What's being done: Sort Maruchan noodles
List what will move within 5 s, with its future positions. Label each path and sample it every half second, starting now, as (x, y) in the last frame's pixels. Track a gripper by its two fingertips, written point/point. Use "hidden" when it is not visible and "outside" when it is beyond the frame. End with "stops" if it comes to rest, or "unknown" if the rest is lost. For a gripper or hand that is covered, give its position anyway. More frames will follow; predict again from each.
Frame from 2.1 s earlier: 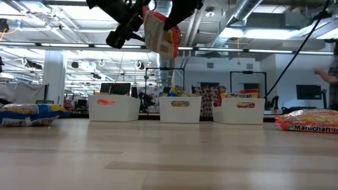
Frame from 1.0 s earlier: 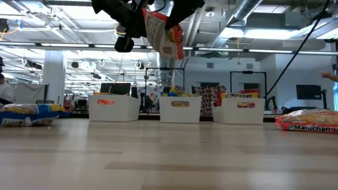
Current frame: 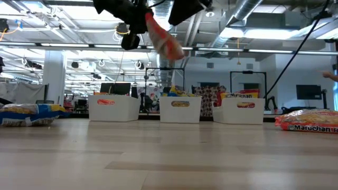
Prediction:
orange Maruchan noodle packet: (164, 38) (148, 56) (134, 69) (120, 82) (109, 93) (112, 96) (114, 97) (114, 98) (114, 98) (113, 99) (115, 102)
robot's left gripper: (163, 31)/(163, 31) (152, 42)/(152, 42) (130, 50)/(130, 50) (117, 61)/(117, 61) (117, 83)/(117, 83) (119, 95)/(119, 95) (123, 86)/(124, 86) (124, 65)/(126, 62) (115, 81)/(116, 78) (108, 98)/(110, 96) (113, 102)/(114, 102)
robot's right gripper: (171, 25)/(174, 26) (174, 7)/(180, 11) (182, 18)/(186, 20) (193, 40)/(197, 38) (202, 46)/(206, 44) (202, 46)/(206, 44) (203, 47)/(206, 44) (209, 51)/(213, 48) stops

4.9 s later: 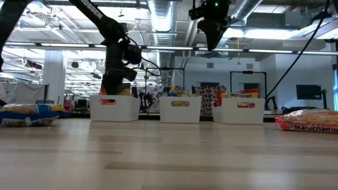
robot's left gripper: (111, 102)/(112, 101) (112, 97)/(112, 96) (123, 71)/(124, 67) (119, 27)/(119, 22) (91, 6)/(91, 0) (89, 27)/(90, 19) (67, 58)/(68, 49) (46, 84)/(48, 81) (42, 94)/(43, 92) (41, 112)/(40, 114) (39, 119)/(38, 120)
robot's right gripper: (211, 52)/(214, 49) (210, 52)/(213, 49) (214, 50)/(216, 48) (228, 35)/(233, 36) (258, 37)/(265, 39) (285, 48)/(293, 49) (264, 36)/(273, 44) (251, 39)/(261, 48) (251, 60)/(262, 67) (249, 59)/(260, 66) (248, 59)/(259, 66)

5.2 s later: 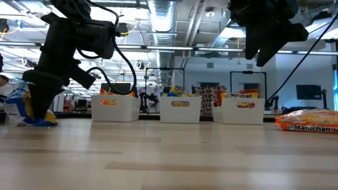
blue Maruchan noodle packet: (29, 107) (72, 86) (111, 64) (133, 49) (144, 40) (151, 34) (152, 34) (153, 34) (153, 35) (153, 35) (158, 44)
robot's left gripper: (40, 119)/(40, 119) (79, 86)/(79, 86) (127, 53)/(127, 53) (142, 42)/(142, 42) (153, 30)/(153, 30) (159, 23)/(159, 23) (158, 25)/(158, 25) (158, 25)/(158, 25) (158, 26)/(158, 26) (158, 26)/(158, 26) (157, 29)/(159, 28)
robot's right gripper: (248, 59)/(259, 66) (226, 53)/(239, 62) (201, 44)/(211, 53) (180, 25)/(186, 33) (178, 20)/(184, 33) (170, 14)/(176, 28) (161, 15)/(166, 30) (155, 23)/(161, 37) (157, 27)/(161, 37) (160, 33)/(160, 33) (160, 34)/(160, 34)

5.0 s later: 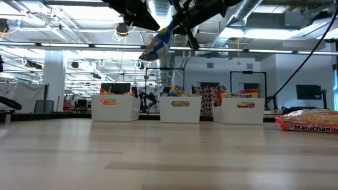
blue Maruchan noodle packet: (158, 44) (166, 56) (173, 69) (178, 78) (180, 85) (182, 90) (182, 91) stops
robot's left gripper: (157, 29)/(159, 28) (155, 18)/(158, 16) (150, 20)/(153, 19) (147, 24)/(151, 23) (147, 25)/(150, 24) (144, 30)/(148, 29) (143, 32)/(146, 32) (143, 32)/(146, 32) (143, 32)/(146, 32) (143, 32)/(146, 32) (140, 26)/(144, 25)
robot's right gripper: (160, 34)/(160, 34) (167, 40)/(167, 40) (177, 61)/(177, 61) (183, 68)/(183, 68) (178, 77)/(178, 77) (190, 83)/(190, 83) (183, 84)/(182, 84) (179, 82)/(178, 82) (179, 91)/(178, 90) (174, 82)/(174, 82) (174, 61)/(175, 61)

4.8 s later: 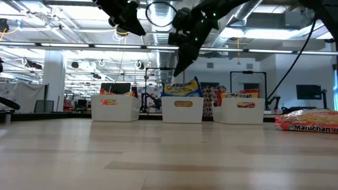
orange Maruchan noodle packet: (312, 121) (312, 121) (312, 121) (312, 121) (312, 121) (312, 121) (312, 121) (313, 120) (306, 116) (276, 103) (214, 65)
robot's left gripper: (141, 34)/(145, 34) (129, 23)/(132, 22) (107, 36)/(109, 35) (98, 35)/(99, 32) (88, 45)/(87, 41) (75, 48)/(74, 43) (75, 48)/(74, 43) (76, 48)/(76, 44) (76, 48)/(76, 44) (79, 49)/(78, 46) (79, 56)/(86, 51)
robot's right gripper: (174, 76)/(174, 76) (189, 45)/(190, 48) (211, 28)/(213, 33) (241, 38)/(246, 42) (290, 59)/(300, 62) (321, 92)/(332, 88) (320, 117)/(326, 111) (332, 138)/(333, 129) (329, 130)/(329, 129) (282, 95)/(283, 95) (223, 58)/(223, 58)

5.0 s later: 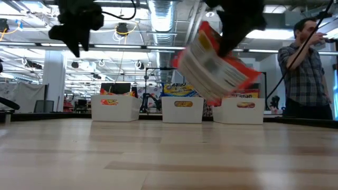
orange Maruchan noodle packet: (214, 65) (187, 32) (178, 21) (175, 19) (167, 12) (164, 9) (164, 9) (156, 18) (142, 33) (128, 48) (122, 67)
robot's left gripper: (79, 56)/(86, 51) (123, 38)/(132, 26) (142, 19)/(148, 6) (146, 13)/(151, 1) (146, 13)/(151, 1) (147, 10)/outside (150, 4)/(151, 2) (150, 5)/(150, 4) (142, 8)/(142, 8) (122, 28)/(122, 28) (116, 54)/(116, 54)
robot's right gripper: (223, 58)/(223, 58) (193, 23)/(193, 23) (189, 13)/(189, 13) (186, 15)/(186, 15) (175, 5)/(176, 5) (171, 5)/(171, 5) (170, 5)/(170, 5) (167, 2)/(169, 1) outside outside (188, 12)/(192, 8)

